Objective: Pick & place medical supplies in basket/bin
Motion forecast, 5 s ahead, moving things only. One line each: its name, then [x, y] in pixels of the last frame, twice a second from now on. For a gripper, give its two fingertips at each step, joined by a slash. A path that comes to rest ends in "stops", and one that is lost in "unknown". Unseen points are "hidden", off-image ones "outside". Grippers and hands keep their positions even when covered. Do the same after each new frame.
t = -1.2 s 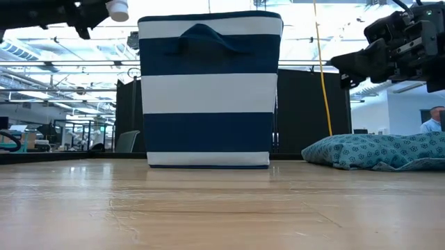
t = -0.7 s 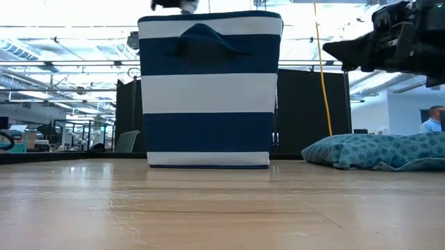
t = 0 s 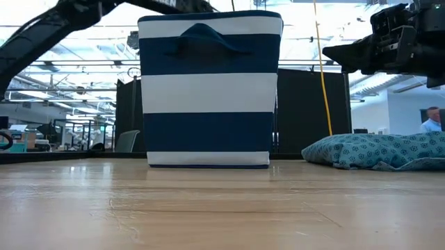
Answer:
robot's left gripper: [243, 98]/[245, 97] [244, 132]/[246, 132] [242, 139]/[244, 140] [234, 48]/[232, 39] [173, 20]/[173, 19] [131, 32]/[131, 32] [122, 60]/[122, 60] [120, 84]/[120, 84] [118, 87]/[118, 87] stops

